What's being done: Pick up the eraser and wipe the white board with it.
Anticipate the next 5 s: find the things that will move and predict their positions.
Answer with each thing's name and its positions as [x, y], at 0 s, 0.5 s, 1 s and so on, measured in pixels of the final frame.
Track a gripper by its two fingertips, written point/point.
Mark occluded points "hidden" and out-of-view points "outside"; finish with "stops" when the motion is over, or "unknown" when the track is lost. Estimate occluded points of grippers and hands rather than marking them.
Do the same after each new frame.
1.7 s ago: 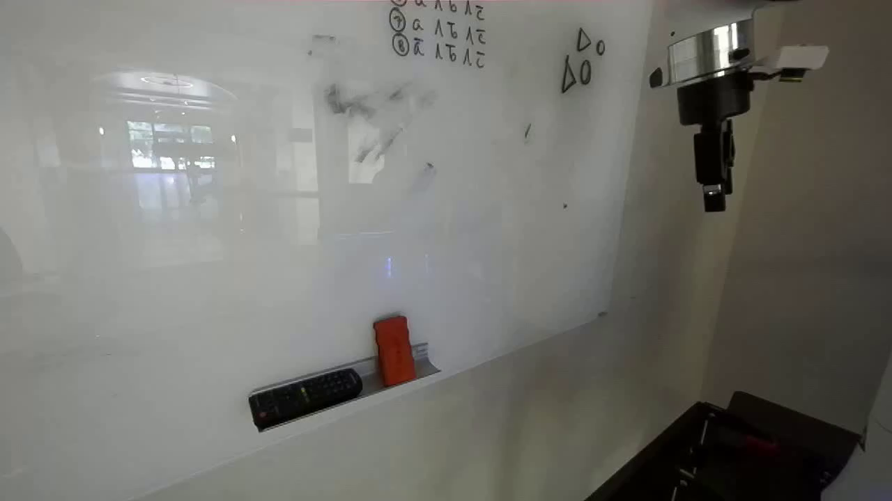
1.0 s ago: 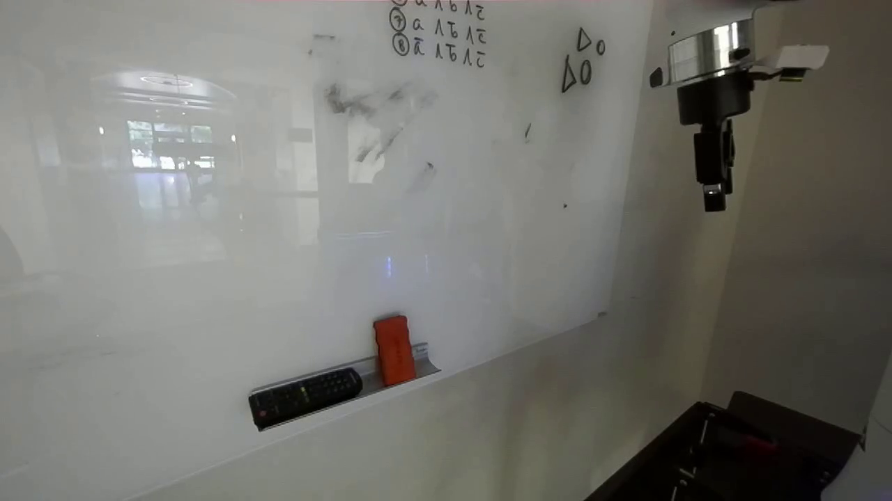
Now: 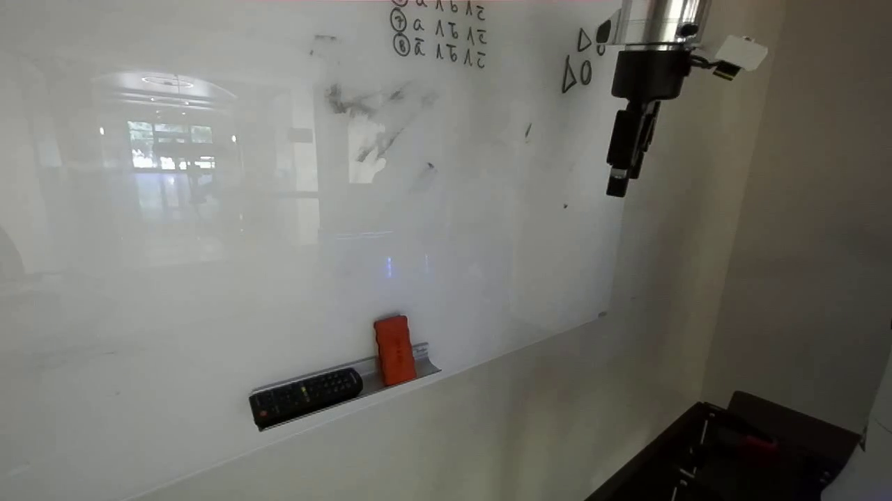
gripper: [626, 178]/[613, 194] [618, 181]/[601, 201] [568, 223]/[543, 250] [531, 257]/[501, 284] [528, 263]/[497, 290] [494, 272]/[456, 299] [477, 298]/[433, 324] [475, 301]/[431, 327] [464, 297]/[417, 319] [463, 320]/[420, 340] [462, 321]/[418, 342]

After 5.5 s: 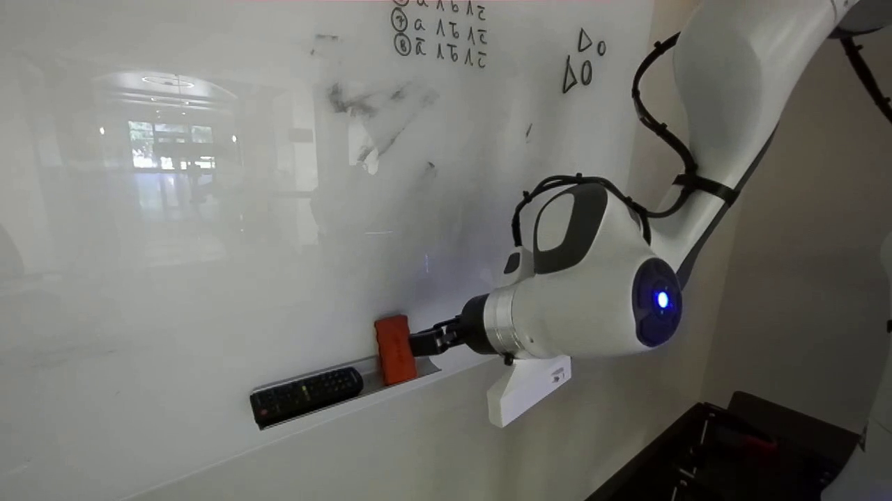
gripper: [456, 325]/[413, 344] [460, 339]/[417, 358] [459, 329]/[416, 347] [443, 336]/[399, 352] [440, 342]/[395, 355] [442, 346]/[397, 359] [431, 341]/[387, 356] [428, 339]/[383, 351] [429, 343]/[383, 354] [428, 342]/[382, 353] [417, 346]/[388, 353]

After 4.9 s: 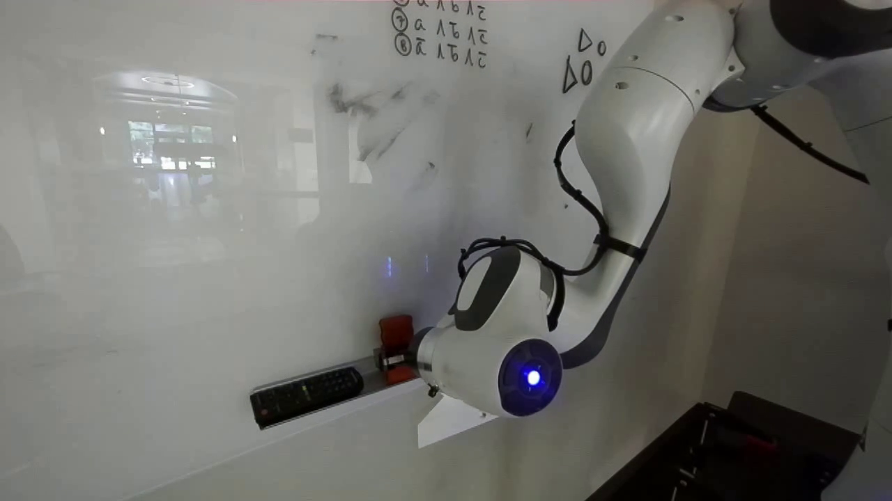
red whiteboard eraser: [399, 349] [400, 349] [404, 340] [429, 298] [460, 228] [486, 181] [500, 160] [508, 137] [532, 105] [579, 60] [596, 52]
gripper: [421, 344]/[385, 353] [415, 346]/[389, 353] [416, 342]/[390, 351] [443, 298]/[418, 309] [473, 226]/[449, 235] [506, 165]/[484, 174] [509, 167]/[487, 176] [510, 163]/[488, 171] [542, 88]/[522, 91] [591, 57]/[572, 58] [608, 51]/[589, 52]

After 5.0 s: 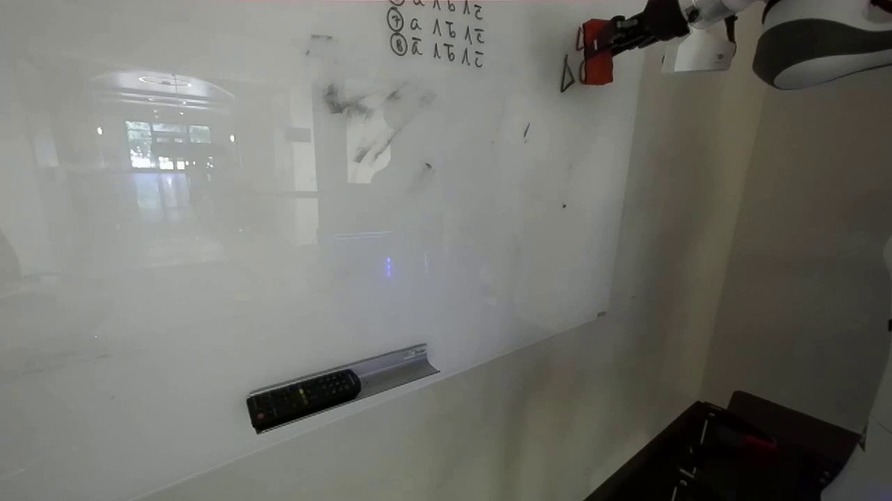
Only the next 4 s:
red whiteboard eraser: [596, 52] [590, 63] [590, 52] [591, 42] [584, 49] [582, 43] [599, 28] [612, 38] [606, 45]
gripper: [608, 51]/[589, 52] [600, 63]/[583, 63] [599, 53]/[585, 52] [604, 36]/[588, 35] [594, 49]/[580, 46] [592, 45]/[581, 39] [609, 33]/[598, 26] [625, 42]/[613, 35] [616, 52]/[603, 46]

